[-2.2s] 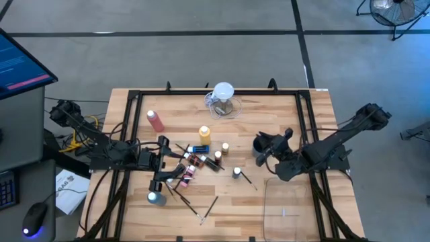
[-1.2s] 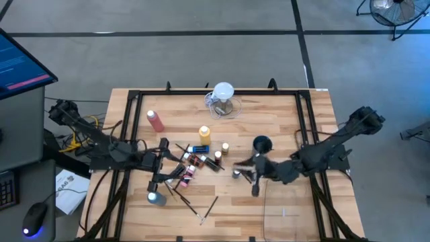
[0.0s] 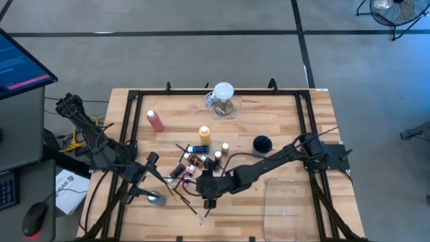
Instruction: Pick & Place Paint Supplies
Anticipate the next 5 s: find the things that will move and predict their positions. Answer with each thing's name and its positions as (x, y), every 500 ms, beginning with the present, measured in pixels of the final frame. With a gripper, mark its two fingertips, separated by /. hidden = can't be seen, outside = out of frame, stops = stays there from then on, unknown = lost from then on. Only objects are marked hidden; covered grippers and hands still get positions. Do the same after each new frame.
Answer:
robot's right gripper: (196, 189)/(196, 178) (194, 185)/(195, 177) (194, 184)/(195, 175) (192, 180)/(193, 172) (192, 182)/(193, 173) (192, 182)/(193, 174) (192, 183)/(193, 175) (192, 183)/(193, 174) (194, 180)/(194, 172) (195, 183)/(195, 174) (195, 188)/(195, 179)

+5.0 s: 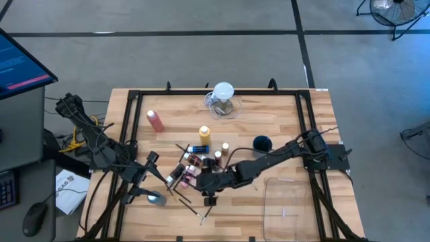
robot's left gripper: (168, 183)/(161, 196) (168, 183)/(161, 196) (168, 183)/(161, 195) (173, 172)/(169, 185) (177, 157)/(176, 169) (177, 139)/(178, 149) stops
robot's right gripper: (195, 188)/(195, 179) (196, 192)/(195, 183) (194, 192)/(194, 183) (194, 196)/(193, 187) (199, 190)/(197, 181) (202, 188)/(201, 179) (207, 184)/(206, 175) (213, 191)/(211, 182) (214, 195)/(212, 186) stops

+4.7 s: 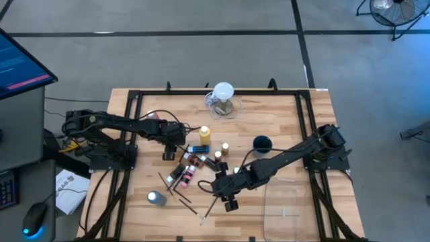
white-tipped paintbrush: (187, 152) (186, 149) (185, 146) (183, 143) (183, 141) (185, 140) (183, 157) (171, 158) (185, 172) (192, 169) (192, 169)
blue paint bottle: (199, 149) (201, 147) stops
robot's left gripper: (177, 141)/(177, 147) (176, 143)/(176, 148) (176, 145)/(176, 146) (172, 143)/(172, 143) (172, 144)/(172, 144) (178, 145)/(178, 145) (185, 159)/(185, 159) (176, 161)/(176, 161) (188, 177)/(188, 177) (199, 180)/(199, 180) (198, 181)/(198, 181)
robot's right gripper: (213, 195)/(211, 186) (213, 195)/(211, 186) (213, 195)/(211, 186) (214, 199)/(212, 189) (213, 207)/(210, 197) (210, 209)/(207, 199) (209, 210)/(207, 205) (211, 189)/(210, 185) (210, 166)/(209, 161) (213, 182)/(207, 165) (199, 180)/(193, 164)

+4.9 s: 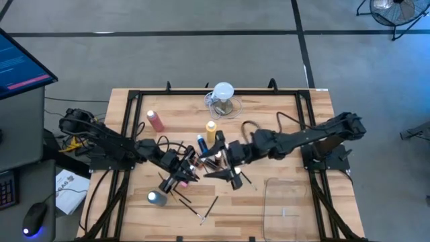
white-tipped paintbrush: (192, 169) (192, 169) (192, 169) (193, 169) (193, 169) (193, 169) (193, 169) (201, 169) (212, 167) (239, 150) (257, 141)
robot's left gripper: (198, 181)/(198, 181) (198, 182)/(198, 182) (198, 181)/(198, 181) (199, 179)/(199, 179) (200, 176)/(200, 177) (199, 177)/(199, 177) (200, 175)/(198, 178) (193, 165)/(183, 180) (182, 159)/(172, 174) stops
robot's right gripper: (202, 176)/(197, 160) (195, 182)/(189, 165) (195, 180)/(191, 167) (194, 178)/(191, 168) (194, 178)/(191, 168) (192, 172)/(191, 170) (192, 172)/(192, 171) (194, 170)/(194, 170) (213, 163)/(213, 163) (248, 137)/(248, 137) (257, 137)/(257, 137)

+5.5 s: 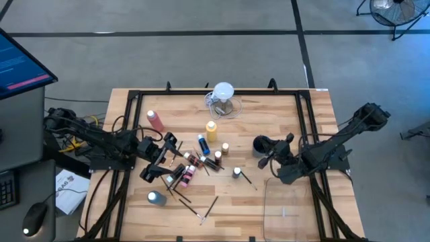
robot's left gripper: (183, 156)/(174, 172) (183, 156)/(174, 172) (183, 156)/(174, 172) (184, 155)/(176, 170) (184, 155)/(176, 171) (192, 164)/(186, 180) (189, 166)/(183, 183) (189, 164)/(183, 181) (184, 166)/(176, 183) stops
robot's right gripper: (260, 137)/(260, 137) (260, 137)/(261, 136) (260, 137)/(261, 136) (256, 135)/(260, 131) (243, 158)/(245, 151) (242, 170)/(242, 163) (248, 203)/(247, 197) (246, 204)/(248, 198) (247, 190)/(250, 185) (251, 192)/(254, 187) (253, 188)/(256, 184)

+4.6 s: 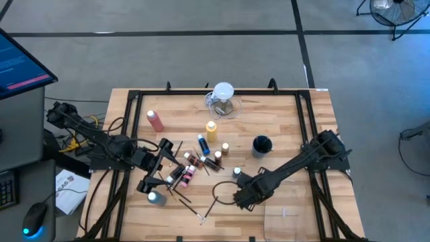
small black paintbrush: hidden hidden hidden hidden hidden (241, 166) (235, 167) (217, 175) (193, 175) (184, 176) (183, 169)
robot's left gripper: (181, 167)/(173, 184) (181, 167)/(173, 185) (181, 167)/(173, 185) (181, 167)/(173, 185) (181, 167)/(173, 185) (181, 167)/(173, 185) (184, 160)/(177, 178) stops
robot's right gripper: (252, 190)/(255, 185) (253, 188)/(256, 184) (256, 190)/(259, 186) (255, 187)/(257, 184) (256, 184)/(256, 184) (253, 178)/(253, 178) (244, 170)/(244, 170) (217, 176)/(217, 176) (191, 177)/(191, 177) (187, 178)/(187, 178) (186, 169)/(186, 169)

